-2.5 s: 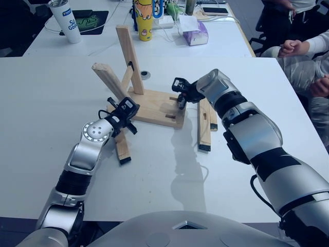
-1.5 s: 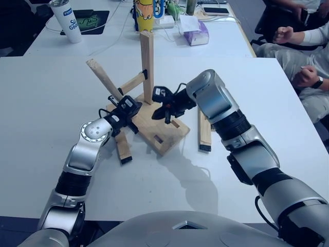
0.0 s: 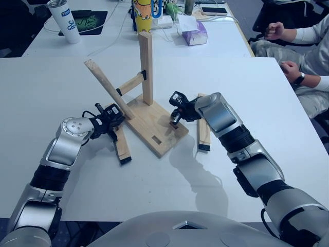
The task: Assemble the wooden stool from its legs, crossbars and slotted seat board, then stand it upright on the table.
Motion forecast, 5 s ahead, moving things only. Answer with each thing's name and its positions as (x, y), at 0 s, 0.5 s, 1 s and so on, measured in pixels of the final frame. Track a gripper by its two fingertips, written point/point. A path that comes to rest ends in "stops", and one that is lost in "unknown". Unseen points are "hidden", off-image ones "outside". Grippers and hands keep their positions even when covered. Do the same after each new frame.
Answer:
wooden stool seat with two legs attached: (143, 104) (149, 101) (155, 98) (160, 95) (163, 96) (165, 96) stops
left gripper: (122, 115)/(125, 118) (124, 112)/(128, 115) (127, 108)/(130, 111) (129, 104)/(133, 108) (135, 109)/(139, 112) (140, 112)/(143, 115) (132, 103)/(136, 105) (119, 90)/(123, 91) (120, 94)/(124, 94) (122, 96)/(126, 96) (122, 96)/(126, 96)
right gripper: (171, 117)/(172, 114) (171, 119)/(172, 116) (172, 120)/(173, 117) (173, 121)/(174, 118) (177, 120)/(178, 117) (181, 115)/(182, 112) (196, 100)/(198, 97) (214, 93)/(217, 91) (209, 110)/(212, 108) (208, 118)/(213, 116) (210, 118)/(218, 114)

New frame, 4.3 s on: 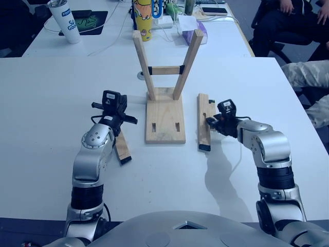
short wooden crossbar with black ends: (213, 115) (213, 115) (211, 114) (215, 113) (215, 113) (219, 94) (220, 51) (196, 46) (175, 75) (173, 79) (162, 86)
left gripper: (121, 96)/(125, 96) (122, 96)/(126, 96) (123, 96)/(127, 96) (124, 94)/(128, 95) (124, 94)/(128, 95) (127, 94)/(131, 95) (142, 90)/(145, 91) (160, 79)/(162, 80) (164, 70)/(167, 71) (160, 64)/(165, 67) (147, 63)/(154, 66)
right gripper: (206, 120)/(209, 118) (211, 116)/(220, 113) (208, 121)/(217, 116) (213, 119)/(223, 115) (213, 119)/(223, 115) (217, 103)/(227, 100) (217, 66)/(229, 62) (197, 64)/(208, 56) (179, 90)/(187, 79) (176, 95)/(185, 84) (180, 96)/(190, 87)

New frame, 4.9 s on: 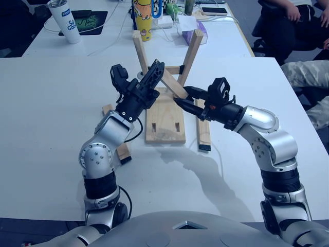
short wooden crossbar with black ends: (171, 83) (126, 96) (105, 105) (102, 112) (97, 119) (94, 116) (97, 117) (101, 120) (104, 120) (106, 120) (107, 120)
left gripper: (157, 60)/(163, 63) (108, 76)/(115, 79) (86, 88)/(92, 90) (82, 96)/(88, 98) (76, 105)/(82, 106) (69, 103)/(76, 103) (72, 104)/(79, 105) (79, 106)/(85, 107) (84, 103)/(90, 105) (89, 102)/(95, 104) (93, 104)/(98, 105)
right gripper: (173, 99)/(184, 87) (206, 87)/(215, 83) (223, 83)/(230, 82) (230, 84)/(234, 84) (232, 84)/(235, 84) (230, 82)/(233, 82) stops

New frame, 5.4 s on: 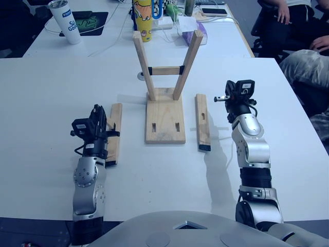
short wooden crossbar with black ends: (107, 120) (108, 120) (108, 119) (112, 118) (111, 116) (110, 115) (110, 115) (110, 114) stops
left gripper: (96, 105)/(101, 107) (96, 99)/(105, 99) (90, 57)/(95, 57) (94, 73)/(97, 73) (95, 75)/(97, 75) (88, 34)/(91, 34) (80, 32)/(83, 31) (100, 60)/(103, 59) (77, 18)/(81, 17) (46, 77)/(51, 75) (94, 122)/(106, 122)
right gripper: (228, 81)/(231, 81) (229, 81)/(232, 82) (229, 82)/(232, 82) (230, 81)/(233, 81) (229, 79)/(232, 79) (228, 78)/(231, 78) (233, 72)/(236, 72) (244, 61)/(247, 61) (245, 59)/(248, 59) (243, 72)/(246, 72) (250, 74)/(253, 74)

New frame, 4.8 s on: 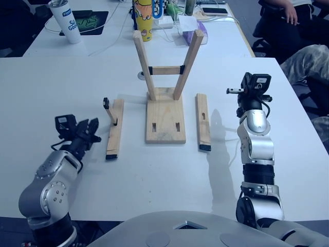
slotted wooden leg: (115, 129) (115, 129) (116, 129) (116, 129) (115, 128) (115, 128) (112, 101) (120, 62) (150, 50) (174, 66) (176, 70)
short wooden crossbar with black ends: (111, 112) (111, 112) (111, 112) (110, 112) (108, 112) (106, 112) (99, 86) (100, 46) (126, 36) (148, 64) (154, 65)
left gripper: (87, 119)/(97, 118) (99, 126)/(112, 126) (102, 131)/(116, 131) (105, 134)/(118, 134) (106, 135)/(119, 135) (106, 135)/(120, 135) (103, 113)/(118, 113) (108, 79)/(127, 82) (132, 69)/(152, 77) (151, 85)/(168, 95) (153, 86)/(168, 97)
right gripper: (246, 73)/(249, 73) (250, 75)/(253, 75) (246, 76)/(249, 76) (243, 75)/(246, 76) (241, 74)/(244, 74) (240, 72)/(243, 73) (237, 57)/(242, 59) (212, 24)/(218, 24) (186, 11)/(194, 15) (182, 14)/(187, 28) (186, 21)/(190, 31)

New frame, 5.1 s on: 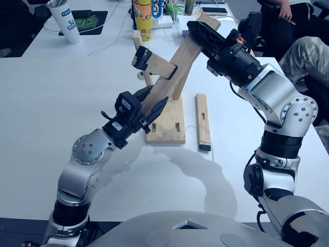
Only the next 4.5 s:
wooden stool seat with two legs attached: (166, 95) (166, 95) (166, 95) (166, 95) (166, 95) (166, 95) (167, 93) (168, 84) (167, 82) (167, 82)
slotted wooden leg: (176, 69) (176, 69) (189, 71) (199, 73) (199, 76) (197, 75) (197, 76) (207, 74) (209, 82) (210, 81)
short wooden crossbar with black ends: (155, 63) (156, 62) (168, 64) (176, 71) (176, 74) (174, 74) (174, 75) (182, 75) (184, 86) (186, 82)
left gripper: (153, 85)/(168, 97) (153, 84)/(168, 96) (142, 95)/(160, 109) (143, 118)/(158, 132) (152, 118)/(163, 133) (155, 115)/(167, 130) (156, 124)/(166, 139) (163, 114)/(174, 128) (164, 110)/(175, 124) (164, 110)/(176, 123)
right gripper: (187, 23)/(191, 32) (188, 24)/(192, 32) (202, 32)/(207, 36) (212, 37)/(219, 39) (211, 40)/(219, 41) (209, 40)/(217, 41) (208, 42)/(216, 43) (215, 40)/(225, 41) (215, 51)/(227, 54) (219, 51)/(230, 54)

